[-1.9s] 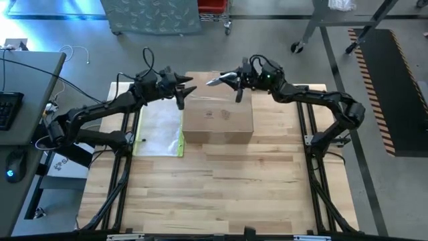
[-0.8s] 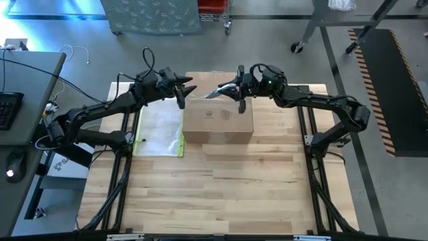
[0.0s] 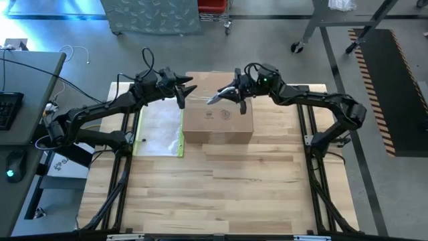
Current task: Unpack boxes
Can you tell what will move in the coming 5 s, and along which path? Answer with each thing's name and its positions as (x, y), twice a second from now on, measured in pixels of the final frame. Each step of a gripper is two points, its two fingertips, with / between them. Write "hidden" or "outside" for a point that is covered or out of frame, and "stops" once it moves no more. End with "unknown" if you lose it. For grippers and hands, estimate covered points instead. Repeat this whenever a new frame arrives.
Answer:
brown cardboard box: (218, 108) (218, 108) (218, 108) (222, 111) (235, 120) stops
silver utility knife: (221, 95) (221, 93) (223, 95) (228, 97) (232, 103) (229, 103) (222, 104) (215, 102) stops
robot's left gripper: (193, 78)/(196, 85) (194, 81)/(197, 88) (189, 77)/(190, 78) (199, 86)/(199, 86) (207, 92)/(207, 92) (210, 102)/(210, 109) (205, 104)/(204, 116) stops
robot's right gripper: (218, 94)/(218, 92) (218, 93)/(218, 91) (218, 97)/(218, 94) (225, 97)/(225, 94) (228, 107)/(227, 104) (228, 103)/(228, 101) (220, 103)/(220, 100) (211, 103)/(211, 100) stops

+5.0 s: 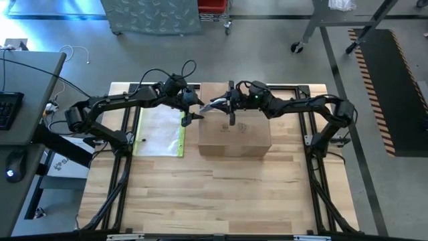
robot's left gripper: (203, 106)/(203, 118) (203, 106)/(203, 118) (203, 107)/(203, 119) (203, 107)/(203, 119) (203, 107)/(203, 119) (203, 107)/(202, 119) (203, 108)/(202, 119) (202, 99)/(203, 112) (208, 97)/(210, 108) (211, 102)/(212, 108) (213, 106)/(214, 109)
robot's right gripper: (210, 106)/(210, 103) (211, 102)/(211, 100) (211, 98)/(211, 95) (211, 101)/(211, 99) (211, 103)/(211, 100) (213, 105)/(213, 102) (217, 105)/(217, 102) (217, 99)/(217, 97) (216, 103)/(216, 100) stops

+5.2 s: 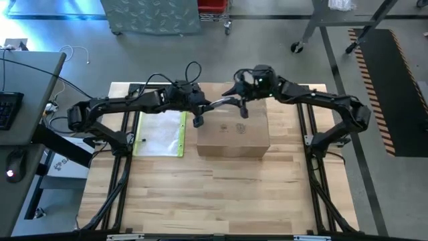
silver utility knife: (219, 103) (215, 102) (215, 101) (215, 101) (215, 101) (215, 101) (214, 98) (213, 97) (213, 99) stops
robot's left gripper: (213, 105)/(213, 108) (211, 107)/(211, 109) (212, 105)/(213, 108) (213, 107)/(214, 109) (213, 106)/(213, 108) (211, 105)/(212, 109) (199, 101)/(202, 108) (199, 105)/(202, 113) (199, 101)/(201, 109) (204, 106)/(205, 116) (205, 106)/(206, 117)
robot's right gripper: (223, 101)/(222, 96) (231, 105)/(231, 100) (223, 111)/(221, 98) (212, 113)/(210, 101) (210, 101)/(209, 97) (208, 100)/(208, 98) (207, 95)/(207, 93) (208, 96)/(207, 93) (209, 95)/(208, 93) (206, 98)/(206, 95) (204, 100)/(204, 97)

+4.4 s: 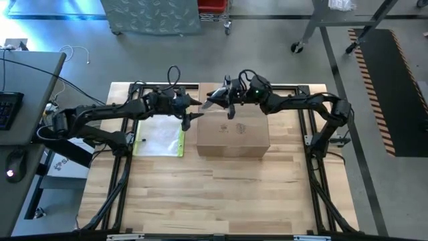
brown cardboard box: (233, 120) (233, 120) (234, 120) (234, 121) (233, 121) (232, 120) (232, 120) (231, 119) (227, 116) stops
silver utility knife: (213, 99) (212, 100) (211, 101) (211, 103) (211, 103) (215, 103) (220, 103) (226, 102) (230, 100) (239, 98) (251, 94)
robot's left gripper: (203, 105)/(204, 114) (205, 106)/(206, 117) (205, 107)/(205, 118) (204, 109)/(204, 120) (203, 111)/(203, 121) (203, 111)/(203, 121) (202, 111)/(202, 120) (199, 109)/(200, 118) (195, 109)/(196, 118) stops
robot's right gripper: (207, 98)/(207, 95) (204, 99)/(204, 97) (203, 101)/(204, 99) (204, 102)/(204, 100) (203, 103)/(204, 100) (206, 103)/(206, 101) (208, 105)/(208, 102) (218, 102)/(218, 100) (225, 100)/(225, 97) (234, 96)/(234, 94) (248, 91)/(249, 88)

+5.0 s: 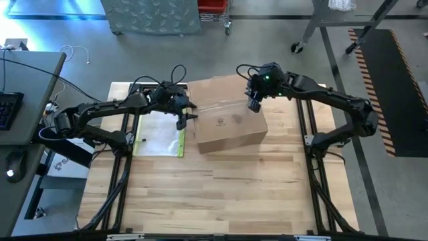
silver utility knife: (251, 94) (247, 93) (242, 92) (233, 90) (230, 90) (230, 91) (230, 91) (227, 94) (225, 96) stops
robot's left gripper: (195, 112)/(196, 120) (194, 112)/(194, 120) (196, 98)/(198, 107) (213, 93)/(215, 101) (223, 91)/(223, 100) (225, 97)/(225, 99) (223, 96)/(223, 98) (221, 99)/(221, 101) stops
robot's right gripper: (248, 91)/(249, 88) (256, 85)/(257, 83) (238, 91)/(238, 88) (227, 88)/(227, 86) (224, 88)/(224, 86) (224, 90)/(224, 87) (226, 91)/(227, 85) (232, 86)/(233, 75) (229, 94)/(229, 82) (225, 103)/(224, 94) (225, 102)/(224, 100)

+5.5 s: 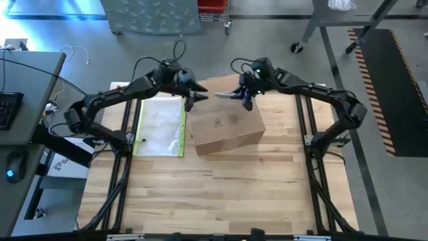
silver utility knife: (231, 95) (252, 79) (254, 76) (252, 76) (252, 82) (252, 90) (260, 105) (268, 120) (276, 135) (276, 130) (277, 127)
robot's left gripper: (206, 90)/(207, 96) (180, 92)/(183, 94) (196, 81)/(197, 81) (194, 67)/(194, 67) (189, 113)/(189, 113) (189, 103)/(189, 103) (188, 89)/(188, 89) (189, 88)/(189, 88) (214, 95)/(214, 95) (221, 94)/(221, 94) (208, 74)/(208, 74)
robot's right gripper: (231, 97)/(231, 95) (254, 78)/(255, 76) (250, 97)/(251, 95) (249, 89)/(249, 87) (257, 75)/(258, 74) (250, 93)/(252, 91) (260, 89)/(261, 88) (271, 131)/(270, 130) (276, 134)/(276, 134) (275, 128)/(275, 128) (276, 125)/(276, 125)

